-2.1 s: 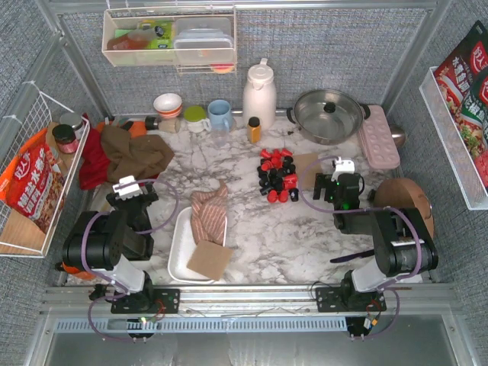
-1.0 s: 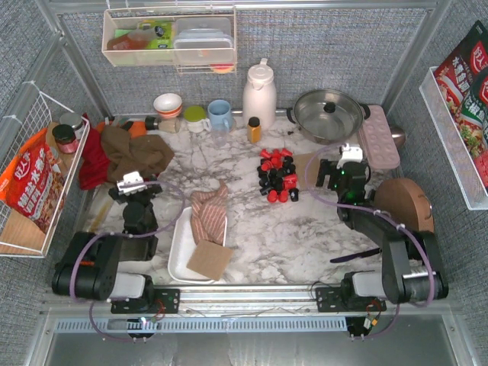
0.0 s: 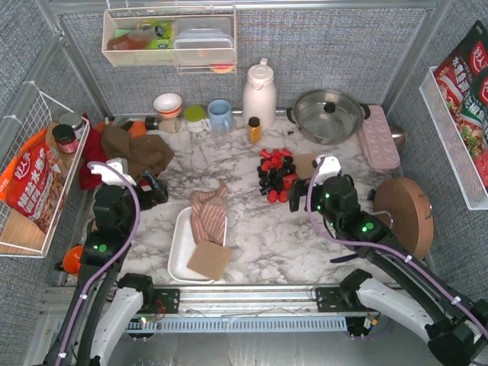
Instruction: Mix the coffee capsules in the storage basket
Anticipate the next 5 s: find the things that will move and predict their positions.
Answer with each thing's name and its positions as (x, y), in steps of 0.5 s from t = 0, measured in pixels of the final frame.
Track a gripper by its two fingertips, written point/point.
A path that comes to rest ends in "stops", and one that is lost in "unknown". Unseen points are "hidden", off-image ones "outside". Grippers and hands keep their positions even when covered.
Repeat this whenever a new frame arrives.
robot's left gripper: (142, 187)/(167, 180) (162, 204)/(186, 198) (182, 225)/(200, 220) (197, 242)/(212, 240) (201, 246)/(215, 244) (202, 244)/(215, 242) (202, 244)/(215, 242) (203, 246)/(215, 244) (203, 246)/(215, 244) (201, 240)/(215, 239) (219, 259)/(238, 268)
robot's right gripper: (288, 191)/(314, 185) (252, 222)/(274, 210) (231, 241)/(250, 230) (226, 248)/(243, 241) (221, 253)/(234, 248) (221, 250)/(227, 248) (222, 253)/(237, 249) (220, 257)/(233, 253) (217, 256)/(224, 254) (219, 252)/(227, 250) (247, 236)/(260, 233)

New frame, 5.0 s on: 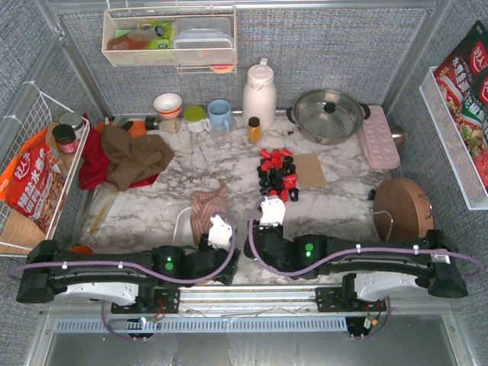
brown cardboard square: (204, 266) hidden hidden hidden hidden hidden (202, 154) (212, 156) (217, 159) stops
robot's left gripper: (219, 259)/(238, 268) (213, 259)/(229, 267) (219, 255)/(219, 255) (200, 223)/(200, 223) (170, 169)/(170, 169) (191, 128)/(191, 128) (183, 130)/(203, 129) (168, 142)/(189, 139) (187, 197)/(204, 197) (199, 217)/(215, 216) (208, 216)/(213, 216)
robot's right gripper: (248, 236)/(260, 233) (258, 237)/(270, 234) (258, 237)/(270, 234) (259, 235)/(272, 232) (262, 232)/(274, 229) (269, 235)/(282, 231) (284, 232)/(297, 229) (277, 232)/(291, 227) (260, 235)/(273, 229) (257, 239)/(270, 232) (259, 240)/(271, 233)

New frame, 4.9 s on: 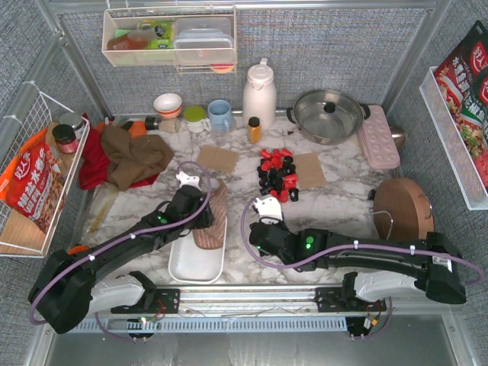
pink striped cloth: (209, 216) (207, 208) (195, 168) (164, 150) (145, 146) (172, 143) stops
white rectangular storage basket: (197, 245) (197, 245) (197, 245) (197, 245) (197, 245) (197, 245) (197, 245) (197, 245) (197, 245) (208, 233) (205, 201)
robot's left gripper: (205, 218)/(215, 217) (205, 191)/(205, 191) (185, 139)/(185, 139) (149, 110)/(149, 110) (130, 114)/(136, 112) (126, 128)/(152, 118) (154, 196)/(173, 190) (167, 214)/(183, 209) (174, 226)/(188, 221) (181, 223)/(182, 222) (185, 185)/(185, 185)
robot's right gripper: (258, 239)/(271, 233) (259, 239)/(272, 233) (262, 234)/(275, 228) (274, 216)/(293, 209) (269, 223)/(287, 215) (262, 227)/(279, 219) (248, 225)/(266, 218) (255, 223)/(273, 216) (280, 211)/(298, 207) (285, 201)/(302, 198) (283, 203)/(301, 198)

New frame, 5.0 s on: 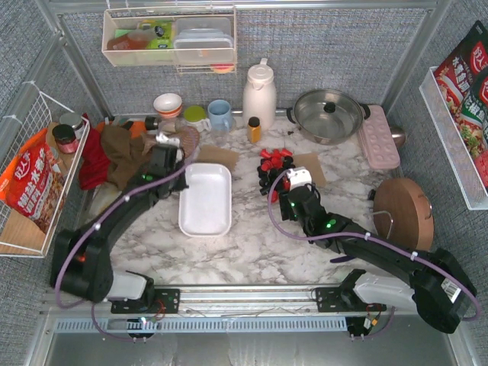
white rectangular storage basket: (205, 200) (198, 197) (200, 191) stops
red coffee capsule: hidden hidden hidden hidden hidden hidden hidden (278, 186) (270, 192) (265, 195) (255, 193)
robot's left gripper: (185, 182)/(185, 182) (182, 179)/(182, 179) (181, 178)/(181, 178) (170, 173)/(183, 170) (152, 174)/(178, 171) (153, 178)/(178, 173) (168, 177)/(192, 175) (227, 183)/(245, 203) (255, 182)/(271, 207) (262, 182)/(275, 203) (256, 189)/(264, 199)
robot's right gripper: (283, 203)/(300, 198) (284, 204)/(301, 200) (280, 200)/(296, 196) (278, 193)/(290, 191) (277, 193)/(287, 191) (278, 192)/(284, 191) (281, 185)/(288, 184) (282, 179)/(289, 178) (271, 185)/(276, 185) (266, 188)/(272, 187) (266, 186)/(276, 186)

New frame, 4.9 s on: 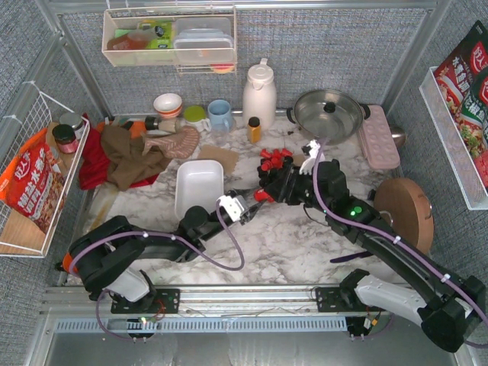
red coffee capsule: (262, 196) (220, 174) (203, 170) (204, 188) hidden hidden hidden (204, 186) hidden (204, 186) (204, 186)
red coffee capsule: (271, 196) (271, 196) hidden (270, 196) (267, 194) (260, 194) (254, 200) (242, 198) (220, 181) (203, 185) hidden
robot's left gripper: (260, 188)/(267, 199) (214, 176)/(225, 179) (196, 176)/(207, 174) (195, 172)/(214, 171) (212, 187)/(230, 194) (234, 193)/(249, 211) (251, 195)/(262, 217) (254, 199)/(260, 210) (222, 182)/(232, 187) (195, 186)/(212, 186) (200, 184)/(220, 188)
robot's right gripper: (265, 188)/(274, 188) (278, 186)/(289, 186) (265, 196)/(277, 194) (264, 191)/(274, 190) (266, 188)/(272, 188) (260, 191)/(265, 189) (253, 199)/(257, 197) (252, 200)/(260, 197) (272, 186)/(285, 184) (286, 191)/(298, 190) (288, 196)/(299, 195)

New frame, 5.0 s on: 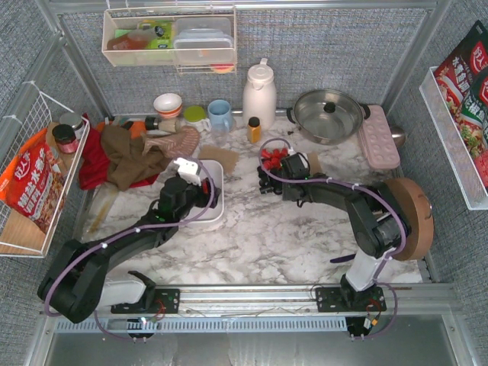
black coffee capsule: hidden hidden hidden (250, 202) (244, 198) (210, 176) (204, 169) hidden hidden hidden hidden
robot's left gripper: (202, 185)/(221, 189) (215, 189)/(232, 200) (241, 185)/(254, 211) (252, 188)/(262, 213) (249, 193)/(256, 207) (202, 168)/(216, 173) (193, 174)/(212, 172) (195, 178)/(218, 176) (207, 178)/(227, 184) (211, 176)/(231, 185) (211, 178)/(231, 187)
robot's right gripper: (288, 195)/(297, 194) (285, 192)/(291, 192) (255, 199)/(261, 197) (246, 203)/(252, 202) (246, 201)/(258, 199) (267, 186)/(285, 183) (270, 185)/(284, 184) (268, 182)/(278, 181) (276, 182)/(282, 181) (272, 188)/(284, 187) (273, 185)/(279, 184)

